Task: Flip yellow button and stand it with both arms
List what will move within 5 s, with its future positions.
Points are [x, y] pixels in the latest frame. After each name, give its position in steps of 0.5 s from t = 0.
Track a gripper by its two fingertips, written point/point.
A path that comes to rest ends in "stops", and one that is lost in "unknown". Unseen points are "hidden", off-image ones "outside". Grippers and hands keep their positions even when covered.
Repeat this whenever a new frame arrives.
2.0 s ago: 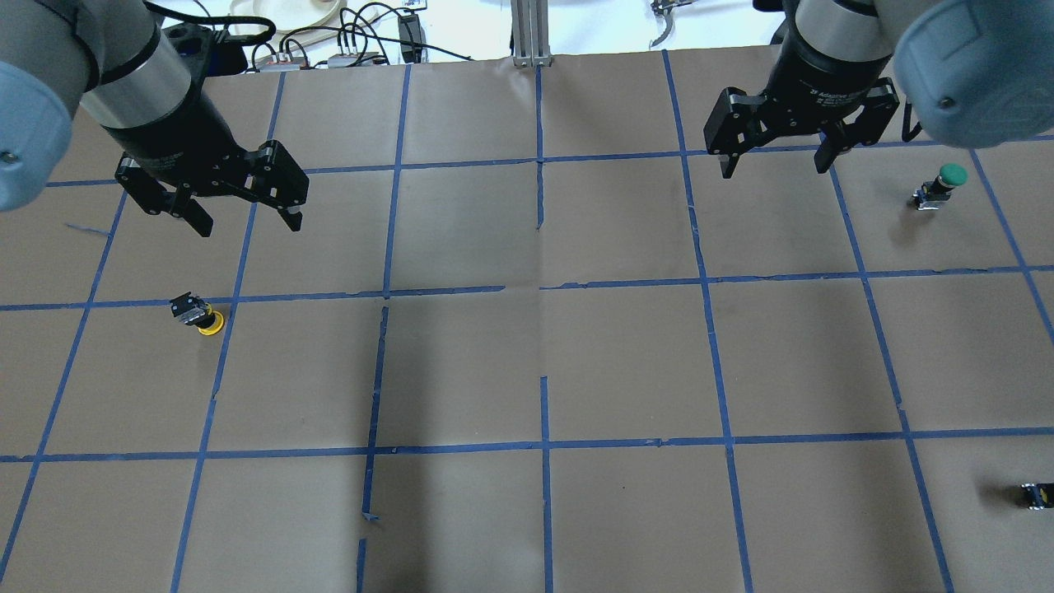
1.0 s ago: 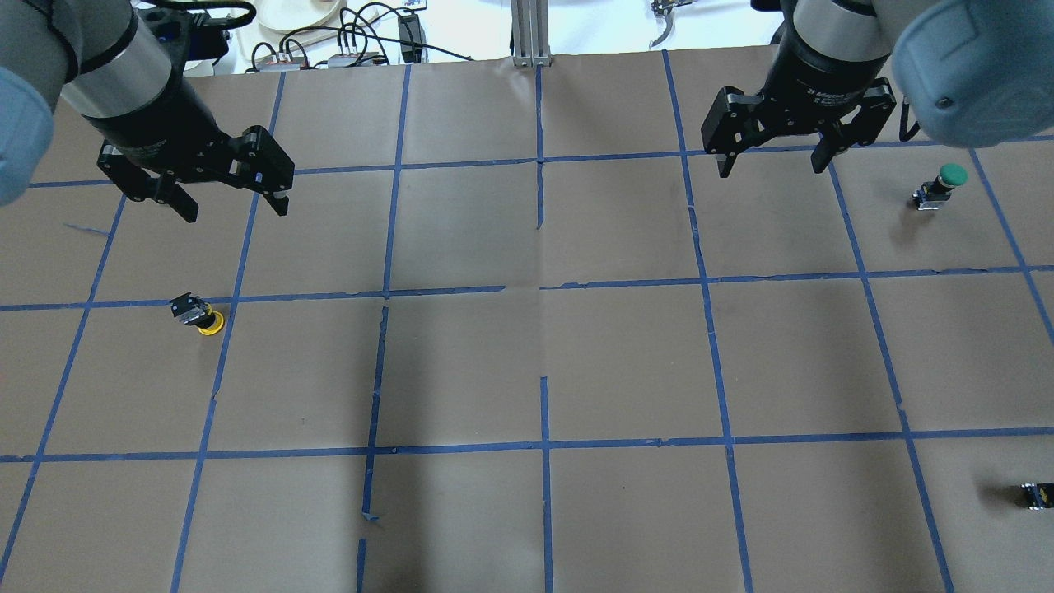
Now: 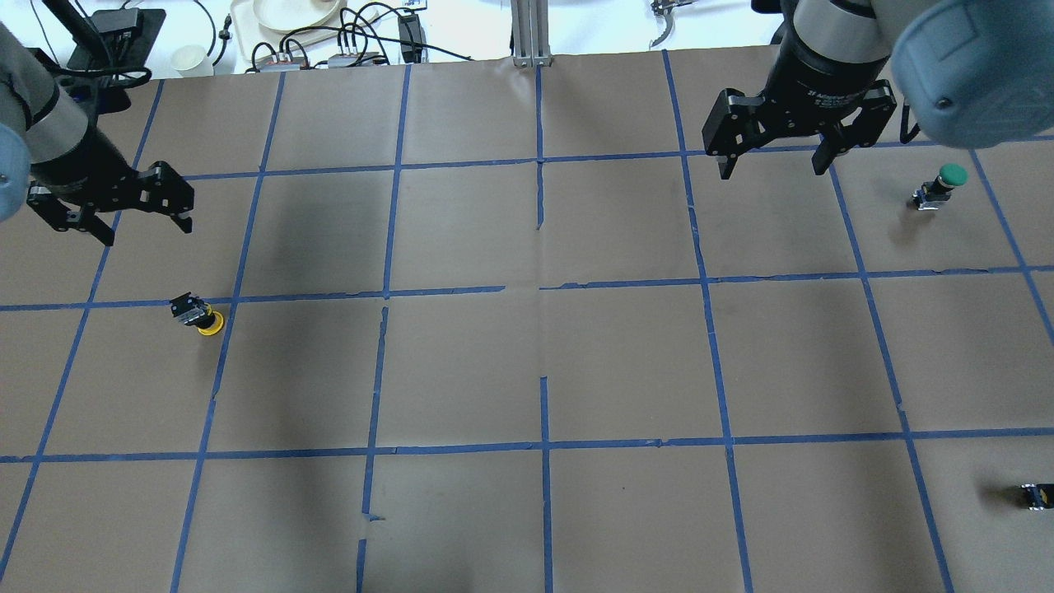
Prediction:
yellow push button: [198, 315] [198, 315] [198, 315] [198, 315] [198, 315] [198, 315] [198, 313] [198, 295] [273, 248] [385, 206] [468, 172]
robot's left gripper: [114, 240]/[187, 228] [111, 273]/[174, 258] [146, 301]/[204, 279] [160, 319]/[213, 297] [161, 318]/[208, 299] [166, 318]/[210, 300] [175, 313]/[201, 302] [175, 293]/[199, 282] [244, 245]/[266, 229] [368, 210]/[384, 185] [450, 182]/[462, 150]

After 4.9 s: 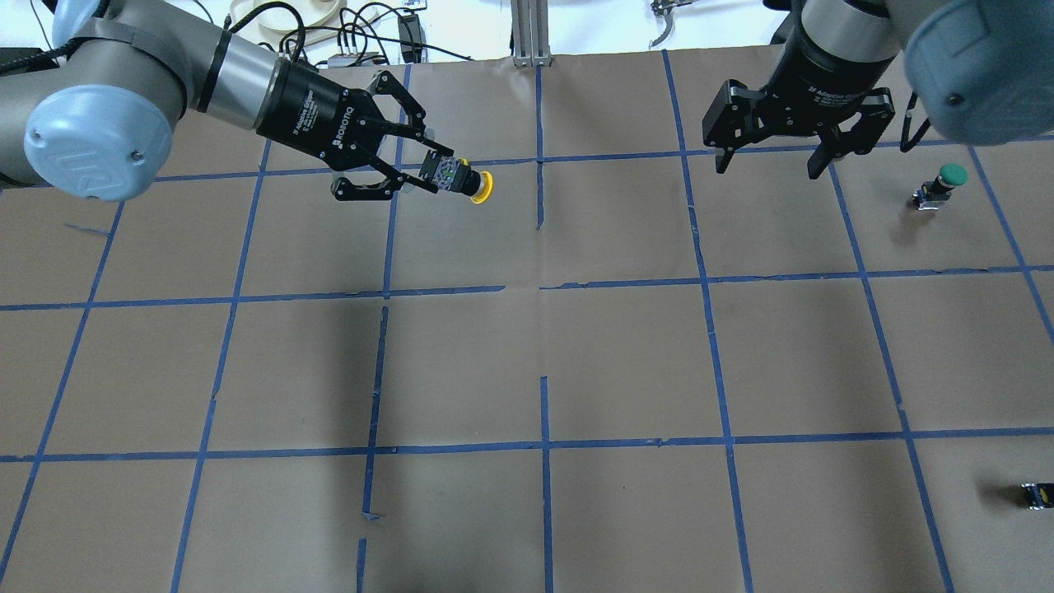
yellow push button: [458, 178] [521, 143] [545, 140] [566, 152] [600, 156] [608, 156] [609, 155] [609, 154] [609, 152] [609, 145] [630, 146]
robot's left gripper: [438, 187]/[451, 156] [501, 158]/[505, 120] [524, 157]/[520, 117] [548, 178]/[543, 138] [585, 185]/[581, 142] [589, 181]/[585, 139] [588, 181]/[585, 139] [589, 179]/[585, 137] [588, 179]/[584, 136] [586, 182]/[581, 130] [570, 202]/[565, 103]
robot's right gripper: [725, 169]/[810, 176] [714, 137]/[786, 169] [704, 72]/[750, 135] [709, 1]/[731, 86] [687, 18]/[701, 105] [665, 55]/[677, 144] [653, 100]/[665, 189] [642, 110]/[656, 195] [633, 130]/[640, 169] [634, 123]/[641, 163] [648, 116]/[656, 154]

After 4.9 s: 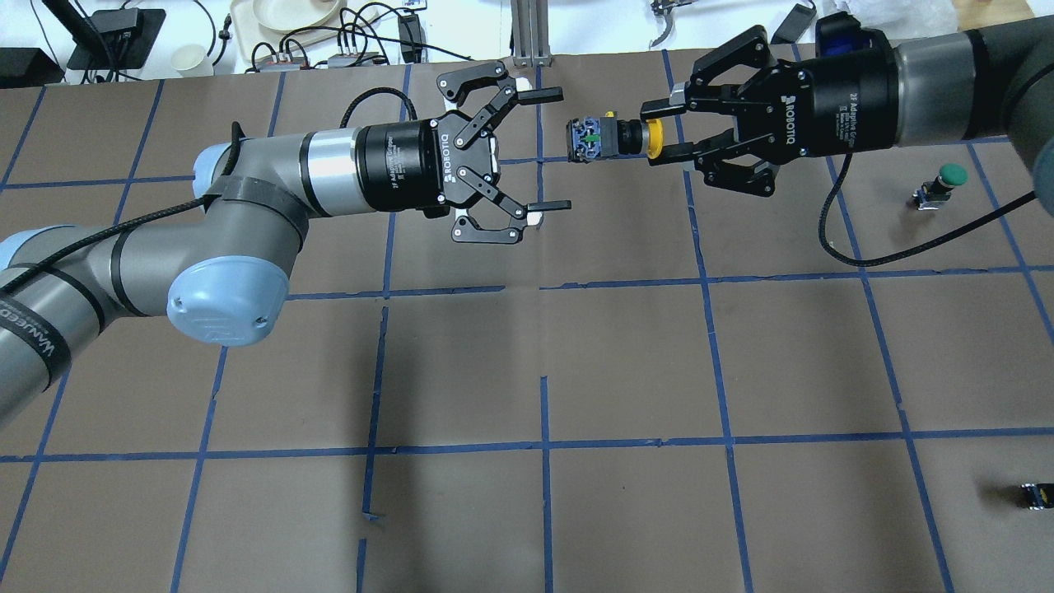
yellow push button: [614, 138] [714, 188] [825, 260] [932, 293] [982, 315] [979, 309] [991, 314] stops
robot's left gripper: [573, 201]/[566, 101] [517, 206]/[520, 120] [447, 202]/[465, 129] [310, 224]/[369, 184] [209, 209]/[291, 190] [199, 210]/[283, 197] [212, 205]/[295, 201] [216, 208]/[297, 207] [221, 229]/[302, 228] [225, 222]/[305, 221] [226, 220]/[305, 220]
robot's right gripper: [642, 116]/[649, 156] [727, 153]/[745, 181] [829, 236]/[859, 246] [930, 272]/[963, 275] [992, 305]/[1022, 298] [984, 302]/[1011, 291] [996, 306]/[1023, 295] [999, 310]/[1027, 299] [993, 316]/[1039, 298] [1043, 283]/outside outside

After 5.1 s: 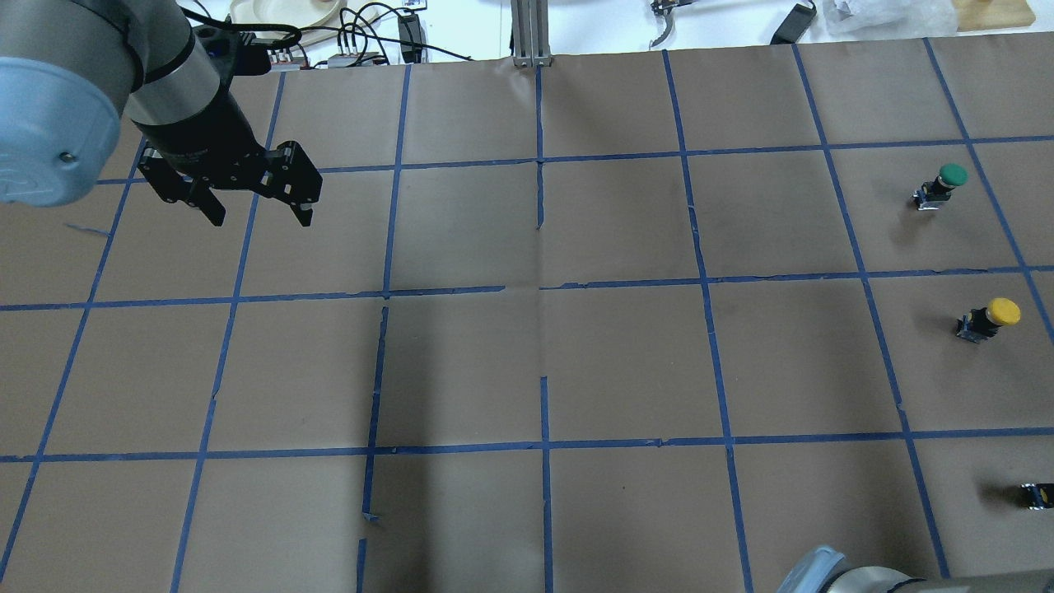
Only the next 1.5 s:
robot's right gripper: outside [1039, 160]/outside [863, 140]/[941, 119] [752, 145]/[834, 133]

